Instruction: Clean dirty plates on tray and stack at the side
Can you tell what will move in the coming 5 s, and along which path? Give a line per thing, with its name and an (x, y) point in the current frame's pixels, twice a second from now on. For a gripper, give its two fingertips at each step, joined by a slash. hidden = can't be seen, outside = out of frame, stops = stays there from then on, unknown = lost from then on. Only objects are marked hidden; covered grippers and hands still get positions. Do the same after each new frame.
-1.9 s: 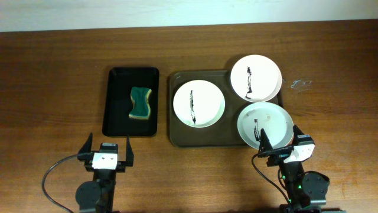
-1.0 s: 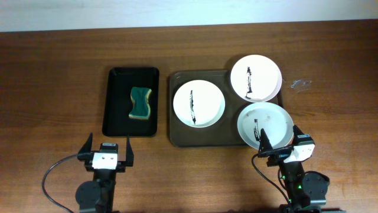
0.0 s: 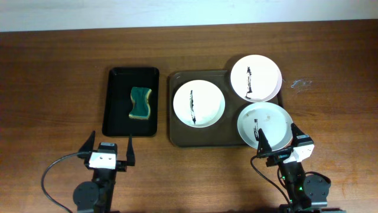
green and yellow sponge: (140, 103) (140, 103) (140, 103) (140, 103) (140, 104) (141, 94) (169, 97) (193, 109) (192, 101) (191, 93) (190, 96)
robot's left gripper: (94, 132)/(128, 134) (87, 93)/(121, 97) (107, 98)/(134, 95) (103, 101)/(128, 96) (130, 104)/(147, 104) (140, 98)/(140, 98) (188, 97)/(188, 97) (197, 105)/(197, 105) (196, 105)/(196, 105) (190, 86)/(190, 86) (208, 106)/(208, 106)
robot's right gripper: (261, 130)/(291, 124) (266, 99)/(298, 94) (236, 88)/(252, 90) (221, 99)/(225, 100) (218, 101)/(218, 101) (218, 102)/(218, 102) (220, 105)/(220, 105) stops

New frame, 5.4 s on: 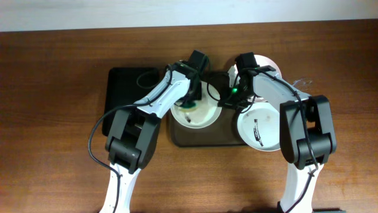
green and yellow sponge: (189, 100) (182, 88) (162, 74) (147, 68) (148, 67) (156, 72) (171, 81) (183, 88) (187, 88) (191, 88) (191, 91)
white plate: (196, 105) (197, 103) (206, 100) (215, 86) (210, 94) (206, 103) (205, 99) (205, 96) (203, 95) (201, 95) (200, 96)
robot's left gripper: (186, 99)/(186, 99) (196, 93)/(196, 93) (161, 66)/(161, 66) (147, 62)/(147, 62) (147, 62)/(147, 62) (147, 62)/(147, 62) (148, 61)/(148, 61) (192, 88)/(192, 88) (194, 84)/(194, 84) (194, 90)/(194, 90) (183, 85)/(183, 85)
robot's right gripper: (220, 105)/(220, 105) (221, 105)/(221, 105) (226, 109)/(226, 109) (236, 85)/(236, 85) (227, 94)/(227, 94) (221, 102)/(232, 100) (226, 102)/(226, 102) (229, 101)/(229, 101) (228, 101)/(228, 101) (227, 101)/(227, 101) (223, 101)/(223, 101)

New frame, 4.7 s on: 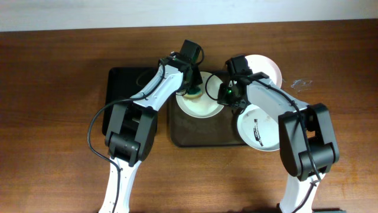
green and yellow sponge: (193, 88) (191, 93) (189, 98) (190, 85) (186, 88) (187, 101) (184, 104) (168, 65) (136, 55) (137, 56) (139, 54)
white plate: (200, 95) (199, 96) (198, 98) (200, 93) (198, 95) (198, 100) (198, 102) (201, 99) (210, 104) (227, 79) (322, 98)
robot's left gripper: (191, 84)/(191, 84) (182, 85)/(182, 85) (191, 96)/(191, 96) (193, 83)/(193, 83) (186, 85)/(186, 85) (191, 104)/(191, 104) (179, 114)/(179, 114) (170, 64)/(170, 64) (136, 53)/(136, 53) (137, 53)/(137, 53) (140, 51)/(140, 51)
robot's right gripper: (225, 101)/(225, 101) (223, 102)/(223, 102) (223, 103)/(223, 103) (223, 102)/(223, 103) (223, 101)/(223, 101) (223, 103)/(223, 103) (221, 104)/(221, 104) (225, 102)/(225, 102) (232, 92)/(232, 92) (257, 77)/(257, 77) (346, 111)/(347, 111)

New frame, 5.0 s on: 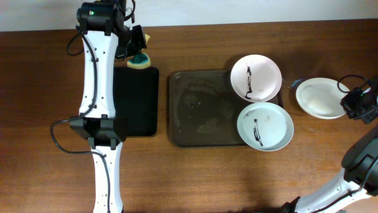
green and yellow sponge: (139, 54) (139, 54) (138, 54) (156, 71) (181, 93) (191, 116) (194, 119) (195, 106) (198, 108) (197, 91) (189, 104)
pale blue plate: (265, 126) (265, 126) (239, 124) (217, 118) (203, 111) (198, 112) (197, 109) (201, 103) (200, 105) (201, 93) (198, 104)
robot's left gripper: (140, 51)/(140, 51) (139, 51)/(139, 51) (138, 51)/(138, 51) (155, 57)/(155, 57) (182, 86)/(182, 86) (195, 121)/(195, 121) (193, 118)/(193, 118) (196, 94)/(196, 94) (195, 108)/(195, 108) (194, 86)/(194, 86) (192, 101)/(192, 101)
robot's right gripper: (346, 111)/(347, 111) (289, 118)/(302, 123) (280, 130)/(280, 130) (223, 114)/(224, 114) (221, 109)/(221, 109) (221, 109)/(221, 109) (221, 108)/(221, 108) stops

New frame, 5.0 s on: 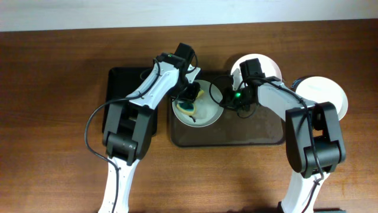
green and yellow sponge: (189, 104) (185, 88) (181, 73) (185, 71) (201, 87) (204, 100) (202, 103) (187, 82) (155, 66) (150, 66) (150, 66)
pale blue plate: (198, 104) (198, 102) (199, 101) (201, 98) (206, 94) (205, 93) (205, 93) (205, 95) (210, 99) (233, 86) (300, 79)
robot's left gripper: (192, 101)/(192, 101) (195, 86)/(195, 86) (183, 60)/(183, 60) (185, 84)/(185, 84) (204, 91)/(204, 91) (201, 98)/(201, 98) (195, 96)/(195, 96) (188, 84)/(188, 84) (149, 63)/(149, 63) stops
robot's right gripper: (221, 105)/(222, 105) (218, 107)/(225, 107) (216, 94)/(223, 91) (229, 99)/(229, 99) (230, 98)/(231, 98) (229, 97)/(229, 97) (229, 97)/(229, 97) (229, 96)/(229, 96) (236, 96)/(236, 96) (240, 84)/(240, 84) (304, 87)/(304, 87)

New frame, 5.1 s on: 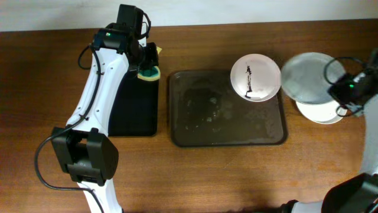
green and yellow sponge: (150, 66) (150, 66) (149, 65) (149, 65) (149, 64) (145, 63) (139, 62) (139, 62) (139, 62) (127, 60) (106, 60)
pale blue plate: (313, 78) (318, 91) (321, 98) stops
pale pink plate: (256, 78) (256, 78) (249, 84) (233, 100) (226, 106) (218, 109) (209, 112) (209, 112) (227, 105) stops
large brown tray: (228, 108) (228, 108) (221, 109) (203, 112) (200, 113) (200, 113) (200, 113) (200, 113) (220, 106) stops
small black tray: (131, 102) (131, 102) (127, 101) (118, 101) stops
robot's left gripper: (149, 63)/(149, 63) (150, 61)/(150, 61) (149, 61)/(149, 61) (149, 62)/(149, 62) (150, 60)/(150, 60) (138, 58)/(138, 58) (138, 57)/(138, 57) (138, 57)/(138, 57) (138, 57)/(138, 57) (120, 53)/(120, 53) (104, 57)/(104, 57)
robot's right gripper: (336, 95)/(336, 95) (316, 88)/(327, 97) (272, 94)/(282, 98) (248, 107)/(255, 107) (225, 112)/(235, 111) (191, 128)/(202, 124) (255, 113)/(265, 114) (256, 114)/(256, 114) (276, 101)/(276, 101) (207, 73)/(221, 72) (143, 96)/(157, 94)

